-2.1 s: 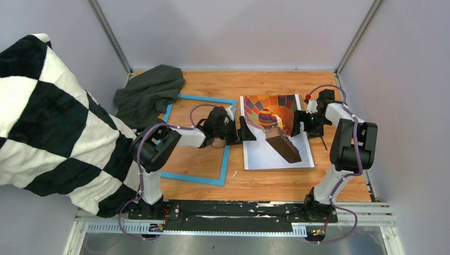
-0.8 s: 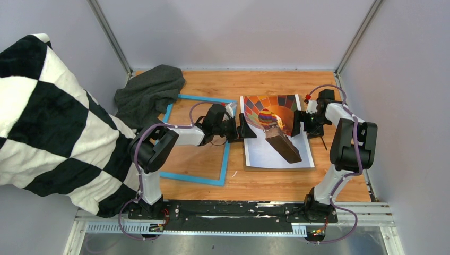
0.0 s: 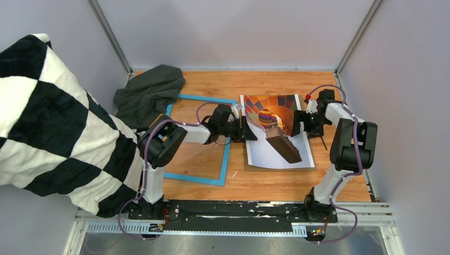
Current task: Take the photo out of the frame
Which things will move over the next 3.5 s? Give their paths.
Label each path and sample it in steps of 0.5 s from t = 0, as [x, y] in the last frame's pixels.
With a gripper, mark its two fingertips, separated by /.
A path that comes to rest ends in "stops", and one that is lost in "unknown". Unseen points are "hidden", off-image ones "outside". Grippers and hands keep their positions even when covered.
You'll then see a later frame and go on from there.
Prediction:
hot-air balloon photo: [276, 132] [273, 130] [257, 126] [239, 133] [235, 138] stops
robot's left gripper: [252, 140]/[257, 138] [252, 135]/[252, 135] [237, 127]/[237, 127] [215, 135]/[215, 135] [206, 137]/[214, 135] [188, 126]/[204, 129] [167, 116]/[185, 126] [161, 118]/[180, 132]
robot's right gripper: [291, 136]/[306, 138] [291, 136]/[307, 138] [291, 136]/[307, 138] [291, 136]/[307, 138] [291, 135]/[307, 138] [295, 129]/[313, 130] [298, 117]/[318, 109] [294, 131]/[313, 115]

